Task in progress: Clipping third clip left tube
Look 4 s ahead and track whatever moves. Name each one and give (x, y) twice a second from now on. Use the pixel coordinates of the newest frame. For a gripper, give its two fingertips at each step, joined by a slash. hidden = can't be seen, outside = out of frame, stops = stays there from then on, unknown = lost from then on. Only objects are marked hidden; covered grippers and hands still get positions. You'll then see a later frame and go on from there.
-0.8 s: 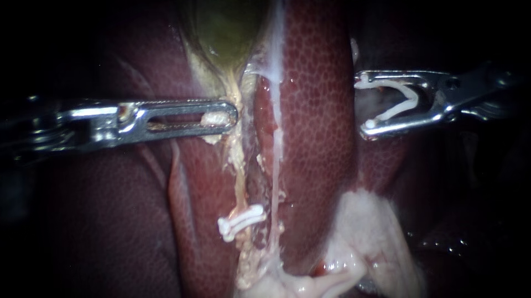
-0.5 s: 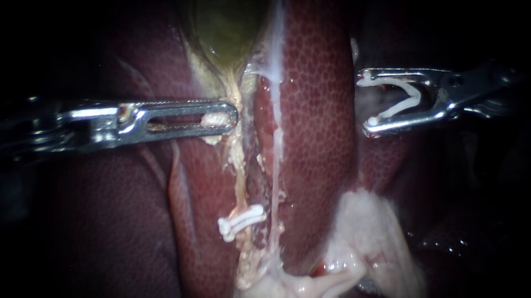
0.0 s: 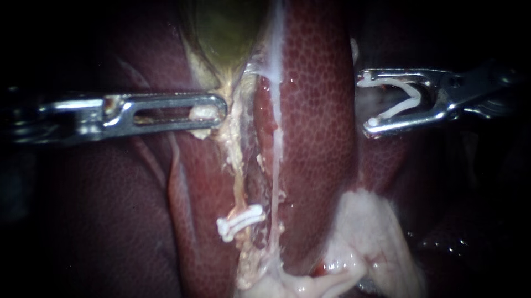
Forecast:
white surgical clip: (391, 99) (390, 100) (376, 107) (347, 123) (272, 169) (241, 181) (218, 190) (204, 196) (194, 196)
yellowish gallbladder duct: (236, 163) (211, 159) (207, 157) (203, 156) (203, 156) (201, 156) (197, 156) stops
left gripper: (227, 107)/(224, 114) (186, 81)/(184, 90) (179, 77)/(177, 86) (173, 73)/(172, 83) stops
right gripper: (358, 75)/(364, 132) (356, 76)/(363, 132) (343, 84)/(348, 140) (315, 100)/(320, 156) (244, 145)/(246, 199) (215, 157)/(217, 211) (192, 163)/(193, 217) (174, 174)/(180, 225) (165, 175)/(172, 226)

